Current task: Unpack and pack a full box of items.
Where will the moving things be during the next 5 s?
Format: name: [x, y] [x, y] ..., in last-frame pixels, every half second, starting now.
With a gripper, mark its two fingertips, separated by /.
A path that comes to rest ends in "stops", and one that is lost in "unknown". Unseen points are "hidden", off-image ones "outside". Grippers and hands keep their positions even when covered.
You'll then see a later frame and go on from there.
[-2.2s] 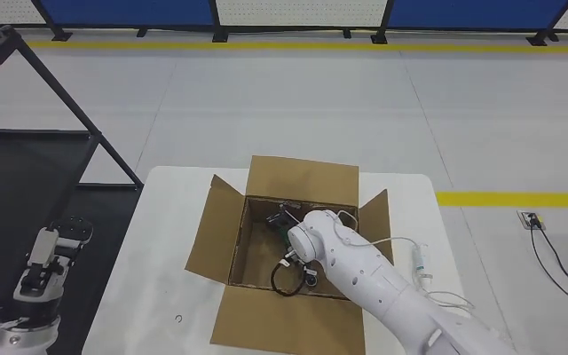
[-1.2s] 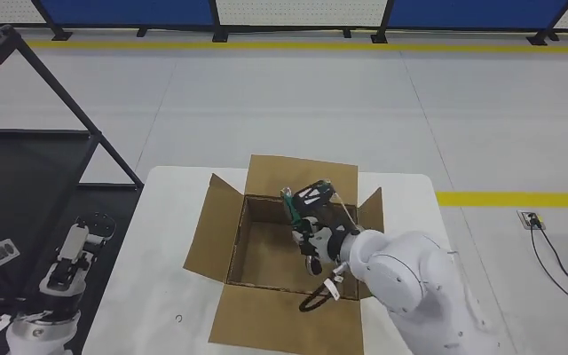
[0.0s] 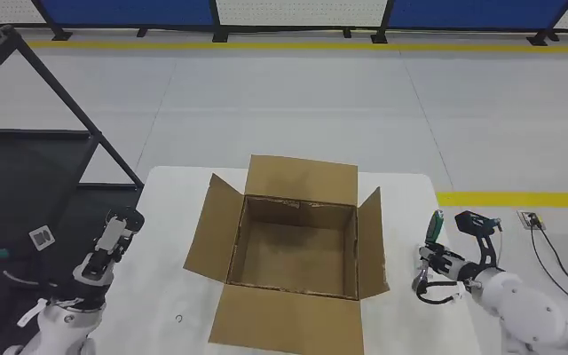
green-handled ratchet wrench: [428, 252] [406, 280] [395, 283] stops
cardboard box: [293, 248] [293, 248] [293, 248] [293, 248] [293, 248] [293, 248] [293, 248] [285, 250] [269, 255] stops
robot's left gripper: [130, 209]/[117, 221] [134, 207]/[123, 219] [131, 208]/[120, 220] [93, 204]/[77, 212] [96, 229]/[91, 229] [106, 238]/[111, 237] [110, 238]/[116, 239] [105, 240]/[109, 240] [103, 239]/[108, 239] [105, 237]/[106, 237] [145, 238]/[150, 244]
robot's right gripper: [420, 249]/[426, 251] [398, 278]/[403, 279] [390, 282]/[404, 285] [395, 251]/[416, 255] [388, 237]/[419, 226] [377, 251]/[401, 234] [365, 243]/[386, 237] [355, 233]/[365, 232] [349, 231]/[363, 229] [344, 242]/[359, 237] [308, 256]/[325, 243]

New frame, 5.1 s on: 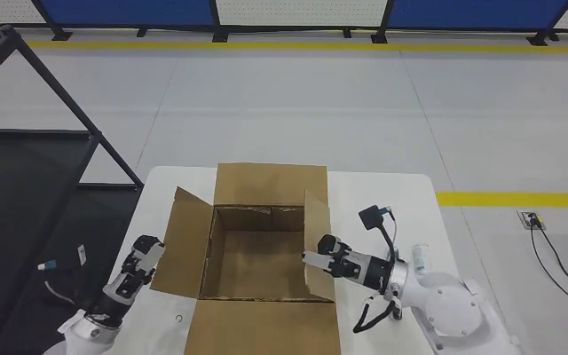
robot's left gripper: [153, 239]/[160, 247] [201, 249]/[217, 269] [228, 254]/[253, 274] [231, 254]/[258, 271] [234, 256]/[262, 270] [231, 250]/[259, 264] [181, 244]/[194, 263] [133, 283]/[131, 304] [151, 288]/[155, 311] [172, 324]/[166, 353] [193, 339]/outside
robot's right gripper: [303, 259]/[320, 244] [296, 264]/[315, 249] [294, 278]/[310, 255] [298, 279]/[313, 255] [293, 281]/[309, 258] [294, 279]/[310, 256] [312, 225]/[324, 215] [324, 186]/[337, 188] [324, 184]/[338, 190] [320, 175]/[331, 188] [325, 166]/[325, 178]

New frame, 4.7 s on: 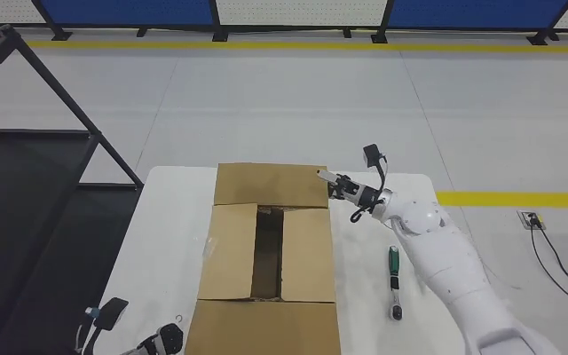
robot's left gripper: [179, 331]/outside [201, 344]/outside [199, 330]/outside [202, 309]/[179, 341] [215, 288]/[204, 314] [225, 266]/[236, 282] [233, 264]/[247, 282] [202, 272]/[186, 329] [147, 257]/[120, 299] [186, 273]/[171, 317] [230, 329]/outside
robot's right gripper: [319, 172]/[325, 185] [326, 167]/[324, 175] [321, 183]/[319, 184] [319, 201]/[319, 197] [309, 204]/[317, 206] [320, 192]/[320, 211] [330, 204]/[323, 222] [333, 224]/[328, 231] [355, 243]/[338, 241] [362, 299]/[337, 285] [353, 259]/[338, 262]

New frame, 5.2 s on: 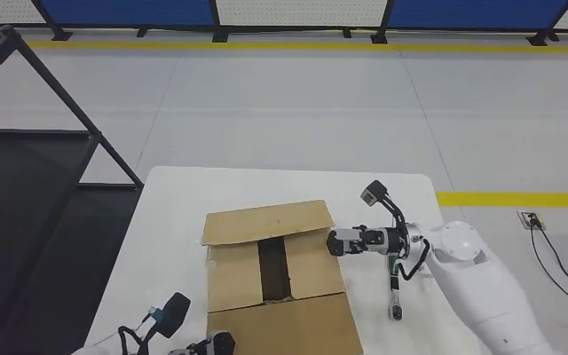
robot's left gripper: [232, 339]/outside [214, 333]/outside [180, 325]/outside [171, 318]/outside [173, 304]/[158, 351] [171, 296]/[157, 337] [159, 282]/[151, 313] [155, 279]/[152, 307] [150, 271]/[151, 291] [147, 274]/[149, 293] [155, 278]/[158, 302]
robot's right gripper: [337, 234]/[328, 242] [313, 188]/[310, 198] [287, 171]/[305, 185] [290, 181]/[305, 190] [336, 198]/[339, 205] [326, 239]/[332, 239] [325, 209]/[328, 213] [302, 209]/[306, 215] [255, 248]/[270, 253] [225, 254]/[242, 260] [180, 266]/[198, 261]

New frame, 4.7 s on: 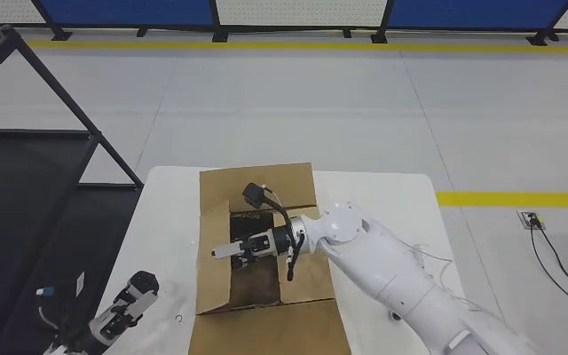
cardboard box: [264, 260] [264, 259] [265, 259] [266, 258] [267, 256] [272, 254] [275, 253] stops
robot's left gripper: [150, 275]/[153, 295] [151, 286]/[151, 312] [142, 295]/[146, 309] [142, 289]/[150, 299] [135, 294]/[144, 301] [145, 294]/[158, 298] [146, 292]/[160, 297] [152, 292]/[166, 297] [153, 294]/[167, 298] [154, 290]/[167, 297] [142, 286]/[148, 292]
robot's right gripper: [215, 253]/[228, 257] [158, 273]/[182, 264] [145, 281]/[168, 272] [149, 276]/[168, 272] [186, 231]/[202, 218] [264, 211]/[282, 193] [324, 235]/[351, 216] [329, 242]/[362, 223] [360, 264]/[406, 256] [379, 270]/[428, 269] [371, 283]/[419, 276]

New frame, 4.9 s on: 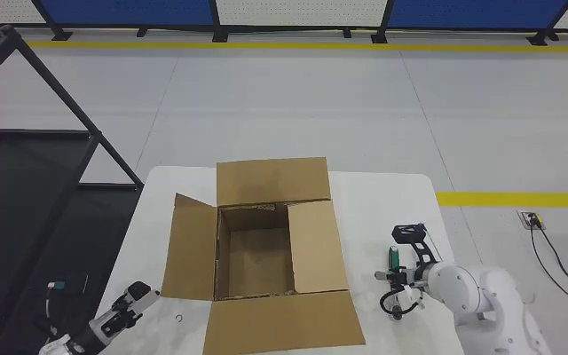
green-handled ratchet wrench: [395, 283] [395, 283] [394, 282] [390, 275] [355, 254] [312, 229] [301, 229] [270, 248] [269, 259] [269, 265] [269, 265]
robot's left gripper: [146, 287]/[156, 294] [143, 286]/[142, 295] [143, 286]/[142, 296] [141, 288]/[137, 300] [148, 291]/[141, 305] [145, 295]/[133, 310] [164, 297]/[156, 315] [137, 294]/[128, 308] [134, 294]/[125, 308] [124, 294]/[115, 309] [132, 293]/[124, 308]
robot's right gripper: [373, 277]/[422, 272] [374, 281]/[408, 277] [381, 283]/[400, 281] [389, 278]/[390, 277] [367, 235]/[368, 235] [310, 230]/[312, 229] [299, 230]/[300, 229] [260, 237]/[261, 236] [265, 256]/[266, 255] [261, 268]/[273, 253] [244, 253]/[258, 238]

